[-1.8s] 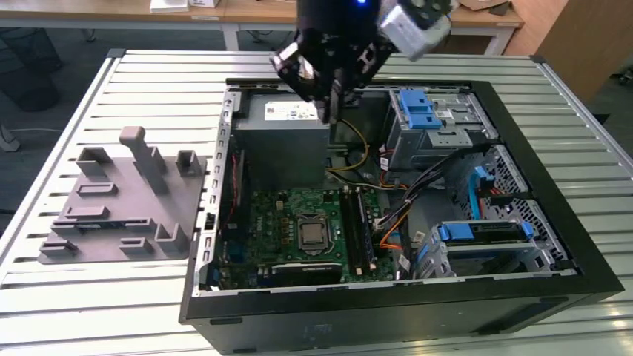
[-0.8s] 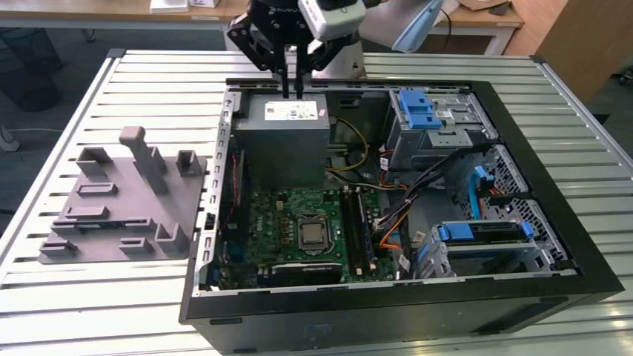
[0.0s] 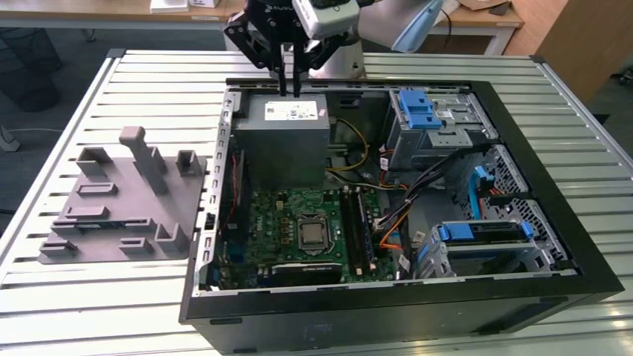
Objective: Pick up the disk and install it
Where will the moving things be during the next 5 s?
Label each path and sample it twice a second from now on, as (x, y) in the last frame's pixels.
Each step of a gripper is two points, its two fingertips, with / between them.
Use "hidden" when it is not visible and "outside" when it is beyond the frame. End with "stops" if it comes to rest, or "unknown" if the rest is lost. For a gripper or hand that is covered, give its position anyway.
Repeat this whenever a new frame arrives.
gripper: (299, 95)/(288, 95) (299, 95)/(289, 95) (304, 95)/(293, 95) (312, 95)/(301, 95) (316, 95)/(305, 95) (320, 95)/(309, 95) (323, 95)/(312, 95) (326, 95)/(315, 95) (329, 95)/(318, 95) stops

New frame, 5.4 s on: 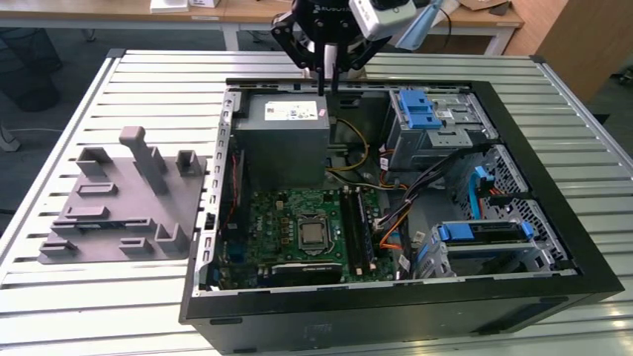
gripper: (335, 95)/(325, 95) (337, 95)/(327, 95) (339, 95)/(328, 95) (342, 95)/(331, 95) (346, 95)/(335, 94) (351, 94)/(341, 94) (361, 94)/(351, 94) (370, 94)/(359, 94) (376, 94)/(366, 94) (385, 94)/(374, 94) (394, 94)/(383, 94)

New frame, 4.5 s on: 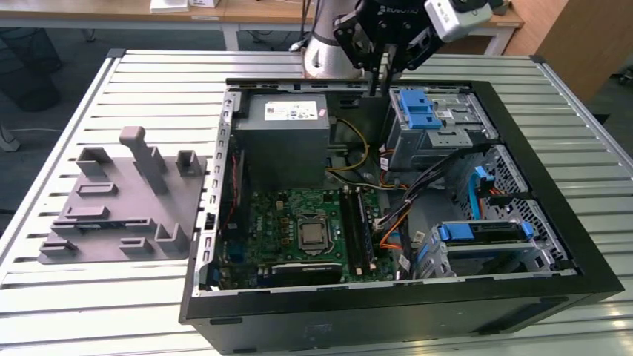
gripper: (385, 94)/(374, 94) (394, 94)/(383, 94) (402, 94)/(391, 93) (411, 93)/(401, 93) (421, 93)/(411, 93) (421, 93)/(411, 93) (420, 94)/(410, 94) (422, 98)/(412, 98) (425, 104)/(414, 104) stops

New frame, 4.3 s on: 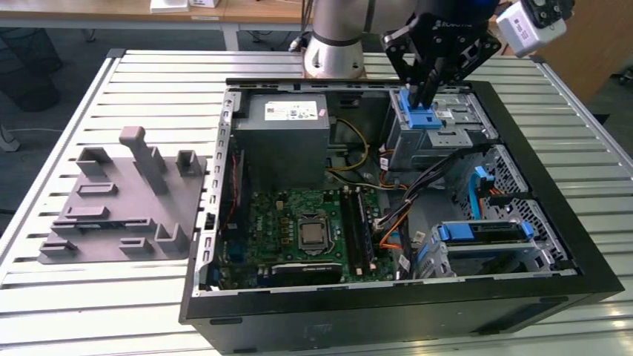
gripper: (425, 105)/(415, 106) (425, 105)/(415, 106) (425, 106)/(415, 106) (426, 106)/(416, 107) (426, 106)/(416, 107) (428, 107)/(417, 108) (437, 108)/(427, 109) (448, 109)/(437, 110) (449, 106)/(439, 107) (452, 100)/(442, 101) (452, 102)/(442, 103)

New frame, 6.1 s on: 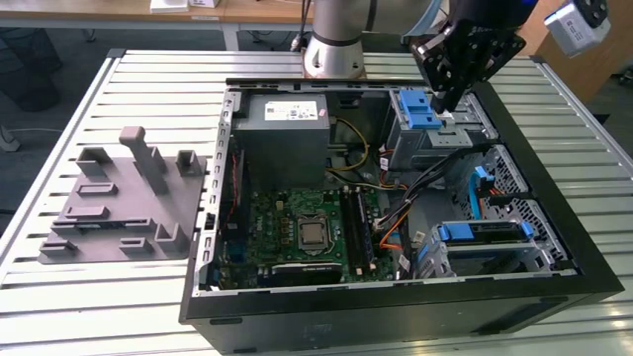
gripper: (448, 108)/(438, 110) (448, 113)/(439, 116) (451, 122)/(441, 124) (454, 131)/(444, 133) (456, 133)/(447, 135) (464, 134)/(455, 136) (467, 134)/(458, 137) (467, 134)/(458, 137) (468, 134)/(458, 137) (469, 138)/(460, 140) (473, 145)/(464, 148)

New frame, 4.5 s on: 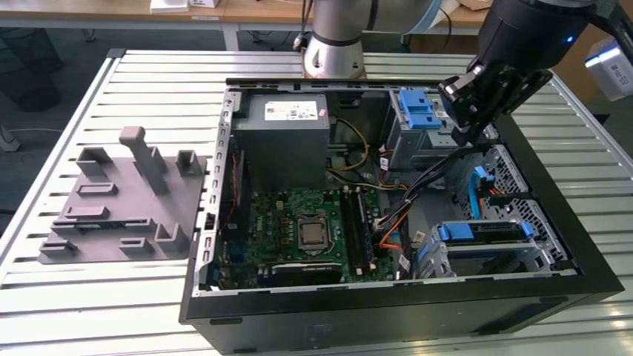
gripper: (469, 138)/(460, 140) (473, 145)/(464, 148) (477, 153)/(467, 156) (478, 155)/(469, 159) (478, 156)/(469, 159) (478, 156)/(469, 159) (480, 158)/(470, 162) (481, 162)/(472, 165) (480, 162)/(472, 166) (489, 161)/(480, 165) (503, 161)/(494, 165)

